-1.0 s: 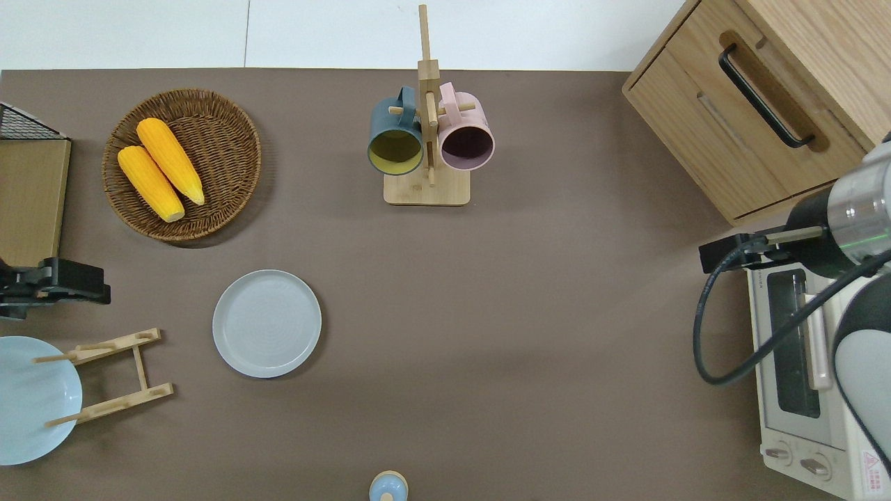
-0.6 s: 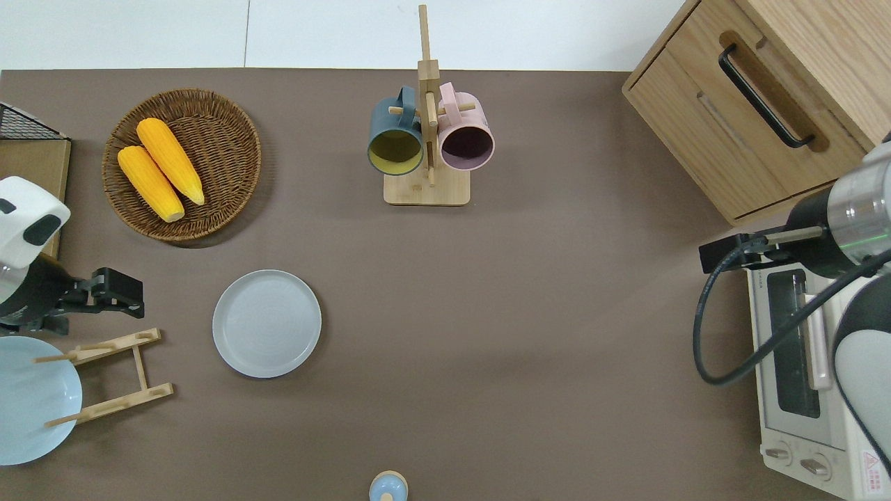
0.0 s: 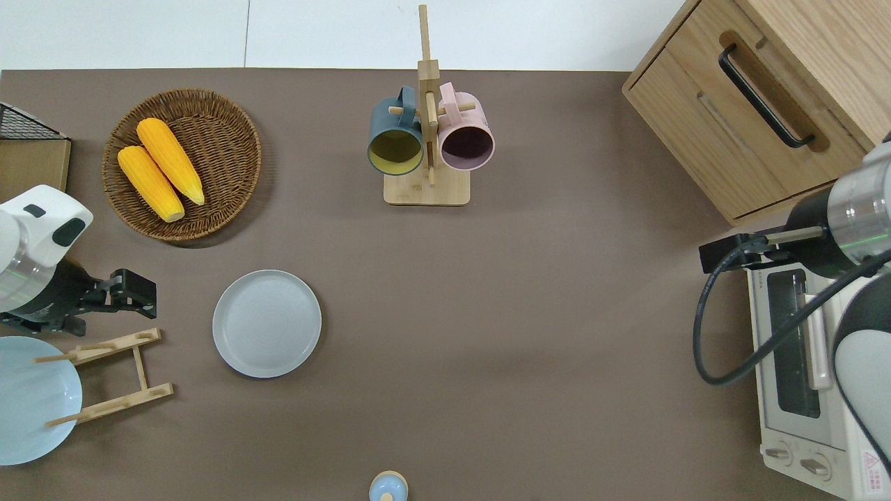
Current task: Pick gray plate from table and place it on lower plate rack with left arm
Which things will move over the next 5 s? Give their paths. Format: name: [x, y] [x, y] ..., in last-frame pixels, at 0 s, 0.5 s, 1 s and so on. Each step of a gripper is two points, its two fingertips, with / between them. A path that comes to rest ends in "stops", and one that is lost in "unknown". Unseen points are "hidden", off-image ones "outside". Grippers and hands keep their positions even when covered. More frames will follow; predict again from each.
gray plate: [267, 323] [267, 323] [267, 323] [267, 323] [268, 322] [269, 321] [270, 320] [258, 311] [217, 314] [161, 335] [109, 364]
robot's left gripper: [151, 313]/[84, 330] [194, 315]/[136, 328] [220, 323]/[168, 337] [235, 328]/[185, 342] [236, 331]/[207, 341] [225, 335]/[223, 335] [223, 333]/[222, 333] [210, 325]/[209, 325] [167, 325]/[166, 325] [91, 346]/[90, 346] [42, 365]/[41, 365]

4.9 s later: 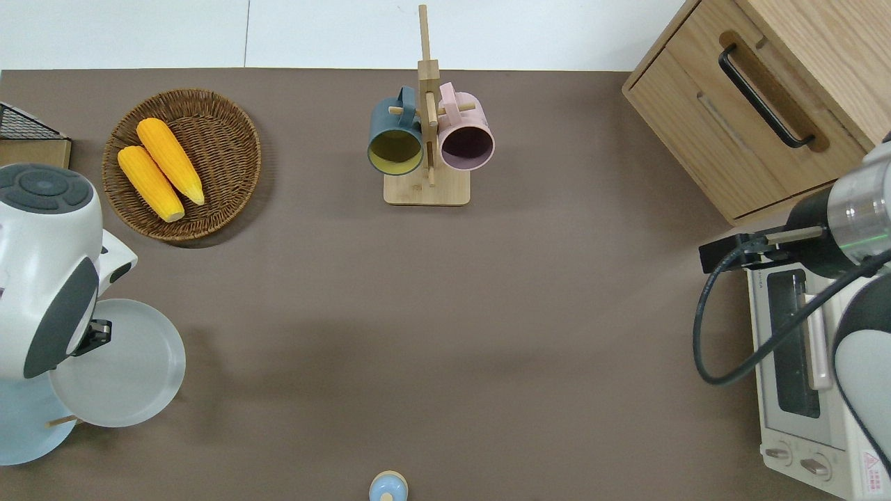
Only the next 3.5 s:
gray plate: [117, 362] [61, 381] [68, 391] [92, 386] [99, 376] stops
robot's left gripper: [51, 363]/[49, 363] outside [4, 380]/[3, 380] [39, 382]/[38, 382] [80, 384]/[42, 387] [133, 356]/[56, 369] [154, 314]/[77, 338] [79, 292]/outside

